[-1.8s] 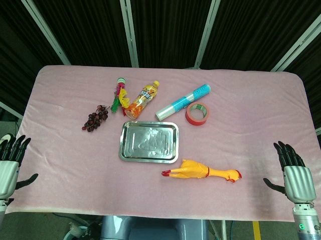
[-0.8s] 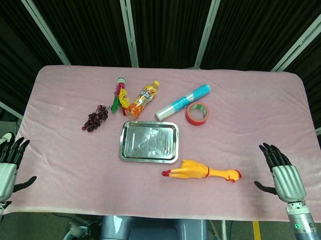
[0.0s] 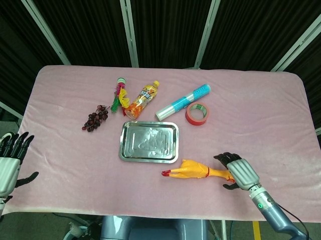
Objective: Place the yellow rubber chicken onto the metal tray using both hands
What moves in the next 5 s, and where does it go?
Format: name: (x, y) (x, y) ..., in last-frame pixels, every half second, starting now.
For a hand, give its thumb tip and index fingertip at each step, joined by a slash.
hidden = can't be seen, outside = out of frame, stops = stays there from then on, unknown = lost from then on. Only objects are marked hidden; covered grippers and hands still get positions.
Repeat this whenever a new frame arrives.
yellow rubber chicken: (200, 171) (200, 171) (200, 171) (200, 169) (200, 167) (199, 166) (191, 164) (182, 160) (178, 162) stops
left hand: (38, 173)/(34, 136) (38, 173)/(34, 136) (39, 173)/(35, 136) (40, 173)/(36, 136) (48, 171)/(46, 134) (73, 168)/(77, 131) (112, 166)/(123, 132) (141, 177)/(156, 142) (158, 175)/(172, 141) (169, 166)/(177, 150) (170, 166)/(175, 151)
right hand: (224, 185)/(214, 157) (220, 182)/(214, 163) (215, 181)/(210, 163) (214, 175)/(211, 163) (214, 171)/(212, 163) (215, 171)/(213, 162) (208, 169)/(206, 160) (200, 164)/(197, 156) (196, 166)/(193, 157) stops

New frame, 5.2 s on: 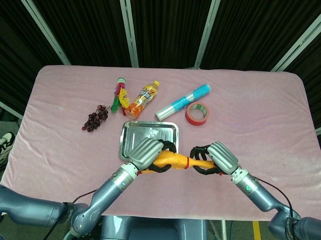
yellow rubber chicken: (178, 162) (177, 158) (179, 158) (179, 158) (179, 158) (179, 157) (180, 156) (183, 154) (172, 149) (146, 149) (148, 143)
left hand: (171, 166)/(175, 152) (167, 171)/(176, 132) (171, 172)/(180, 134) (171, 163)/(181, 139) (171, 162)/(180, 144) (171, 160)/(178, 146) (166, 161)/(173, 135) (155, 164)/(160, 125) (128, 160)/(127, 119) (99, 157)/(92, 118) (94, 155)/(86, 118)
right hand: (194, 166)/(191, 157) (195, 162)/(193, 154) (196, 162)/(194, 154) (197, 162)/(195, 154) (197, 162)/(195, 154) (198, 162)/(195, 153) (200, 160)/(198, 152) (203, 158)/(201, 150) (192, 153)/(190, 145) (166, 149)/(163, 143) (165, 145)/(163, 137)

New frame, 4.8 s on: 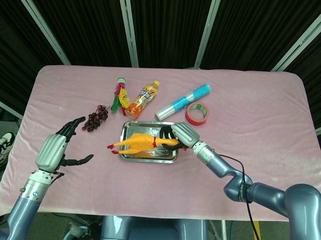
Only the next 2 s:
yellow rubber chicken: (145, 143) (151, 143) (158, 143) stops
left hand: (93, 155)/(85, 118) (95, 155)/(87, 118) (95, 155)/(87, 117) (90, 152)/(81, 114) (65, 147)/(52, 113)
right hand: (163, 145)/(161, 137) (169, 145)/(167, 137) (174, 145)/(167, 116) (184, 139)/(180, 106) (233, 129)/(234, 106)

